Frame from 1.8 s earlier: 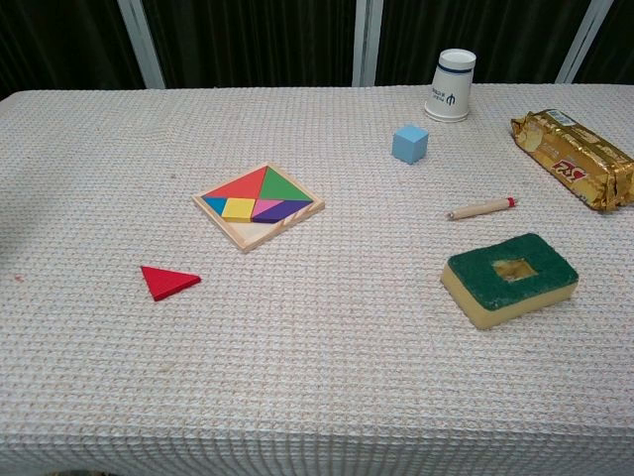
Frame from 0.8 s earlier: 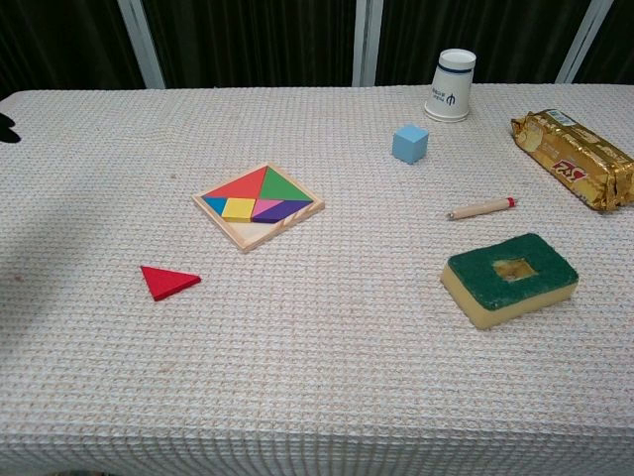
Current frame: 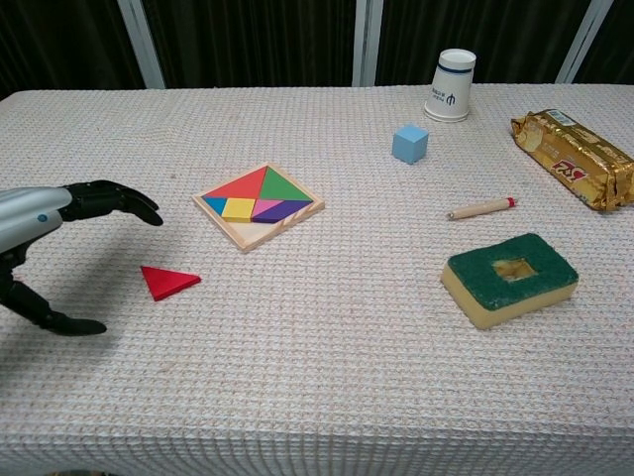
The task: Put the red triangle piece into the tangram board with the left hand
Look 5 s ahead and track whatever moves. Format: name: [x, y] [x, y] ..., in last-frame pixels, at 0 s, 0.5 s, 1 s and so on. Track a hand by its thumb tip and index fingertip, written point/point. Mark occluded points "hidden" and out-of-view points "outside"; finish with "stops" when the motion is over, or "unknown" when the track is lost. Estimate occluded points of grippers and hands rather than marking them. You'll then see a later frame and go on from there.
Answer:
red triangle piece: [166, 282] [166, 282] [166, 282] [166, 282] [168, 278] [169, 277] [167, 276] [174, 246] [200, 217] [238, 219] [245, 219]
left robot hand: [106, 328]/[162, 223] [127, 323]/[176, 232] [146, 311]/[187, 236] [154, 310]/[187, 248] [160, 301]/[183, 257] [160, 301]/[177, 264] [159, 300]/[171, 265] [166, 269]/[178, 235] [197, 238]/[203, 205] [238, 240]/[239, 207] [246, 240]/[244, 209]

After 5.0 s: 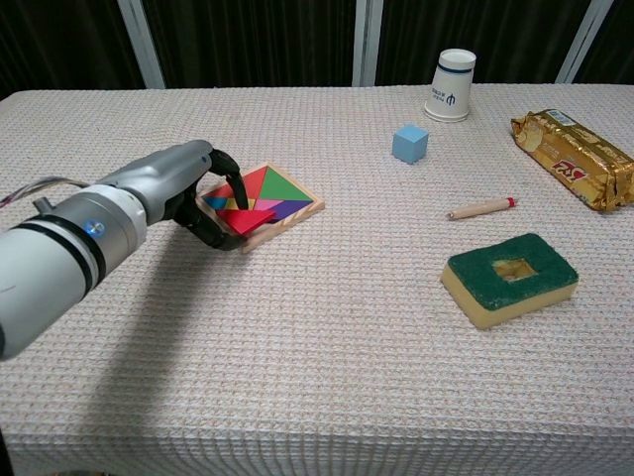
left robot hand: [246, 240]/[244, 209] [249, 240]/[245, 209] [252, 240]/[247, 210] [254, 243]/[248, 215] [255, 243]/[252, 214] [260, 235]/[263, 195] [270, 232]/[275, 185] [278, 233]/[282, 186] [273, 229]/[275, 186] [267, 222]/[267, 179] [259, 207]/[261, 161]

